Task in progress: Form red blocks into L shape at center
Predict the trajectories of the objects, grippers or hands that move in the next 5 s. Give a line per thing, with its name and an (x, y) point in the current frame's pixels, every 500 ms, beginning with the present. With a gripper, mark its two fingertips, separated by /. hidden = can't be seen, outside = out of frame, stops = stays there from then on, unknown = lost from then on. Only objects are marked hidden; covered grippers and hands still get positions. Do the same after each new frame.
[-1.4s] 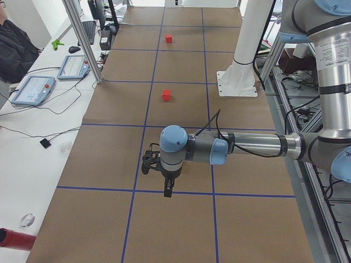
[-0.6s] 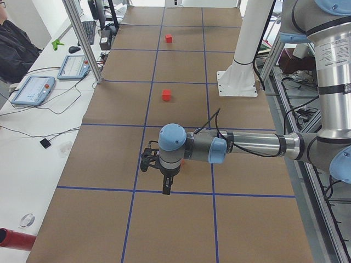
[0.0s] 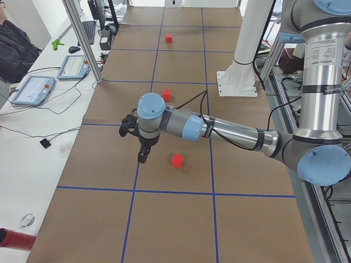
red cube: (166, 95) (166, 95) (166, 95) (166, 95) (166, 95) (166, 95) (165, 91) (164, 86) (163, 81) (161, 77) (160, 78)
robot's left gripper: (144, 161)/(152, 144) (137, 121)/(143, 107) (150, 96)/(153, 85) (161, 95)/(163, 85) (165, 96)/(167, 86) (165, 98)/(167, 88) (166, 101)/(168, 92) (166, 96)/(168, 91) (163, 84)/(164, 79) (161, 80)/(162, 76) (161, 82)/(162, 78)

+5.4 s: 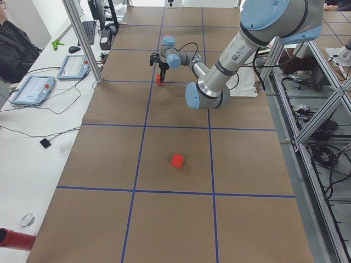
red cube: (168, 38) (168, 38) hidden hidden (168, 38) (168, 38) (168, 38) (168, 38) (167, 38) (166, 38) (173, 53)
robot's left gripper: (161, 83)/(162, 78) (162, 83)/(162, 78) (162, 83)/(163, 77) (161, 81)/(163, 73) (151, 78)/(152, 68) (140, 85)/(142, 75) (138, 86)/(141, 76) (139, 86)/(141, 76) (138, 86)/(141, 76) (136, 103)/(141, 92) (132, 123)/(139, 111)
robot's right gripper: (171, 7)/(170, 3) (171, 7)/(170, 3) (171, 7)/(170, 3) (170, 7)/(169, 3) (168, 21)/(167, 17) (171, 33)/(168, 28) (171, 38)/(169, 33) (173, 41)/(170, 36) (171, 40)/(170, 37) (170, 40)/(169, 38) (177, 59)/(176, 56)

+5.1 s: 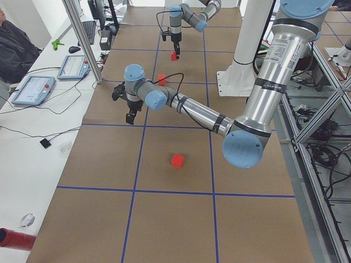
red cube: (174, 56) (179, 66) (177, 71) (173, 76) (171, 78) stops
robot's left gripper: (131, 125)/(139, 113) (131, 133)/(139, 121) stops
robot's right gripper: (179, 62)/(178, 59) (182, 75)/(181, 71) (179, 80)/(179, 76) (175, 80)/(175, 76) (173, 81)/(173, 77) (172, 81)/(172, 77) (171, 82)/(171, 75) stops

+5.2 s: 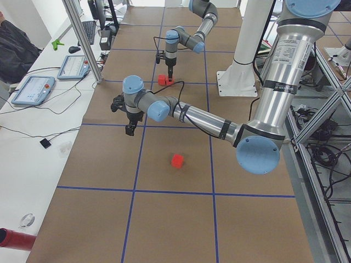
red cube: (177, 161) (177, 161) (177, 161) (177, 161) (177, 161) (177, 161) (177, 161) (177, 161) (177, 161) (177, 161) (175, 154)
robot's left gripper: (132, 134)/(140, 121) (132, 134)/(140, 121) (132, 134)/(140, 121) (132, 134)/(140, 121) (135, 138)/(143, 124) (148, 152)/(155, 138) (162, 160)/(168, 146) (171, 163)/(177, 150) (174, 166)/(179, 153) (175, 167)/(179, 156) (176, 162)/(179, 154)
robot's right gripper: (170, 82)/(170, 75) (170, 82)/(170, 77) (169, 82)/(170, 77) (169, 82)/(170, 75) (164, 78)/(165, 71) (154, 64)/(155, 58) (150, 55)/(151, 49) stops

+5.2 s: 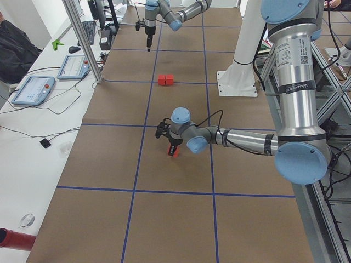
red cube: (173, 150) (167, 125) (160, 99) (158, 91) (158, 88) (157, 85) (158, 84) (159, 85) stops
robot's left gripper: (172, 155)/(175, 147) (157, 127)/(158, 120) (160, 100)/(155, 94) (161, 92)/(155, 89) (159, 85)/(151, 84) (162, 85)/(155, 84) (164, 86)/(157, 84) stops
robot's right gripper: (149, 52)/(151, 46) (151, 45)/(151, 39) (156, 38)/(155, 32) (161, 36)/(159, 30) stops

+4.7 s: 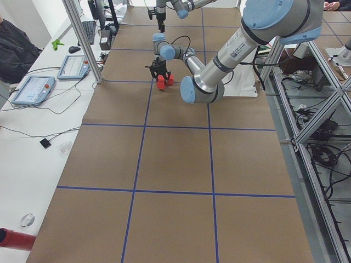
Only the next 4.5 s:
robot's left gripper: (165, 84)/(158, 83) (165, 84)/(159, 83) (165, 84)/(159, 83) (165, 84)/(158, 83) (165, 84)/(158, 83) (165, 84)/(158, 83) (165, 84)/(157, 82) (165, 83)/(154, 81) (159, 81)/(148, 78) (140, 95)/(132, 89)

